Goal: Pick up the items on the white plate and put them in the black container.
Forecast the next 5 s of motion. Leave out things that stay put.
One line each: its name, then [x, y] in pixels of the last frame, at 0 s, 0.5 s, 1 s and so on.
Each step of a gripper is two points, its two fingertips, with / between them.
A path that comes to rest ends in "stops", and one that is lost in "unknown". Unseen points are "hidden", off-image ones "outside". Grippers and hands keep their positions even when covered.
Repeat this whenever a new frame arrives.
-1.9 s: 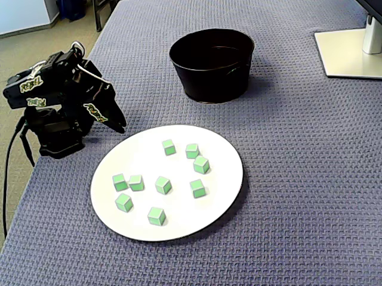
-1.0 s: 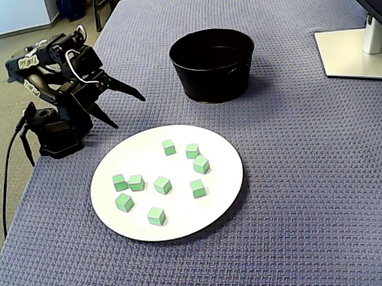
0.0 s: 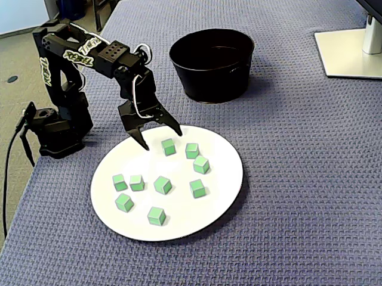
green cube: [168, 147] [168, 147] [162, 150] [168, 86] [189, 17] [198, 46] [203, 64] hidden hidden hidden hidden
gripper: [148, 152]/[172, 147] [153, 155]/[169, 152] [156, 156]/[158, 156] [165, 97]/[167, 95] [191, 24]/[192, 22] [203, 65]/[203, 64] [204, 71]/[207, 62] [189, 57]/[201, 43] [173, 121]/[193, 121] [178, 143]/[197, 147] [175, 153]/[191, 157]

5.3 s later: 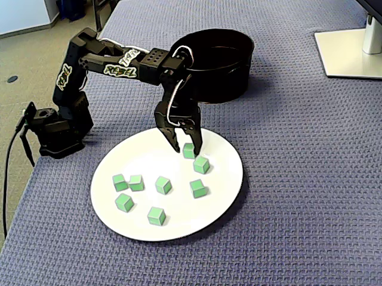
green cube: [189, 151] [186, 150] [190, 53] [198, 28] [206, 54] [204, 68] [196, 72] [196, 72] [196, 72] hidden hidden
gripper: [178, 153]/[186, 155] [179, 152]/[181, 152] [188, 51]/[189, 50] [195, 28]/[196, 27] [205, 64]/[206, 63] [203, 69]/[212, 57] [186, 68]/[201, 57] [178, 133]/[194, 138] [183, 160]/[200, 168] [187, 166]/[203, 173] [187, 166]/[191, 168]

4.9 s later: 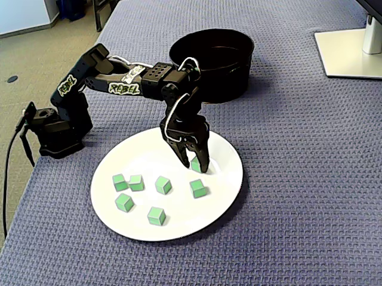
green cube: [199, 164] [196, 161] [193, 127] [191, 85] [191, 54] [199, 64] hidden hidden hidden hidden hidden
gripper: [187, 167]/[193, 169] [187, 166]/[189, 167] [187, 84]/[189, 84] [181, 23]/[182, 21] [192, 64]/[193, 62] [199, 72]/[206, 64] [180, 42]/[194, 27] [117, 93]/[132, 85] [103, 132]/[117, 127] [102, 159]/[117, 154] [97, 180]/[114, 176]

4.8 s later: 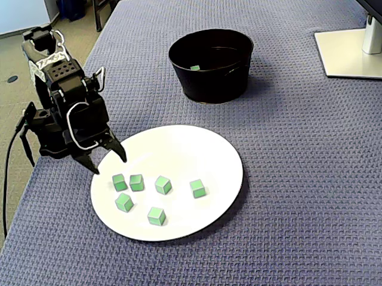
green cube: [120, 182] [120, 182] [120, 182] [119, 180] [117, 175] [131, 139] hidden [204, 33] hidden hidden hidden
gripper: [98, 172]/[114, 168] [100, 187]/[117, 182] [106, 192]/[123, 187] [109, 193]/[120, 189] [109, 191]/[111, 190] [133, 131]/[136, 130] outside [205, 49]/[206, 47] [205, 76]/[206, 74] [203, 42]/[212, 27] [142, 109]/[161, 105]

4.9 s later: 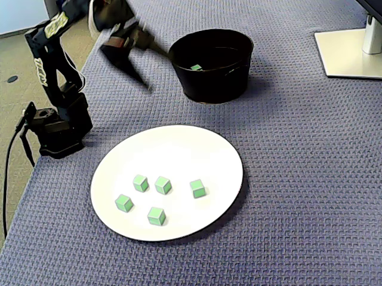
green cube: [140, 183] [140, 183] [140, 183] [140, 183] [140, 183] [137, 182] [142, 151] [166, 68] [199, 19] [210, 55] [220, 65]
gripper: [157, 84]/[177, 74] [121, 155]/[139, 162] [112, 175]/[129, 185] [119, 182]/[137, 191] [125, 182]/[141, 189] [127, 181]/[133, 184] [128, 179]/[130, 180] [166, 63]/[168, 61] [203, 21]/[204, 19] [202, 63]/[203, 61] [185, 19]/[195, 1]

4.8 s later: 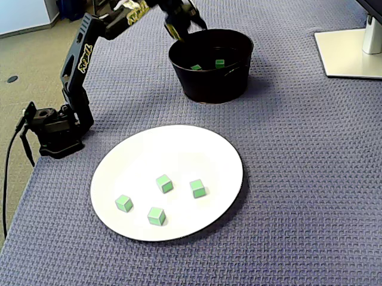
green cube: [165, 184] [165, 184] [165, 184] [165, 184] [165, 184] [165, 184] [166, 168] [167, 148] hidden [202, 30] [209, 57]
gripper: [196, 50]/[205, 39] [162, 37]/[183, 14] [143, 158]/[171, 149] [150, 177]/[176, 168] [149, 191]/[174, 182] [152, 194]/[170, 187] [154, 194]/[156, 194] [168, 134]/[171, 132] outside [204, 44]/[205, 43] [202, 60]/[206, 52]

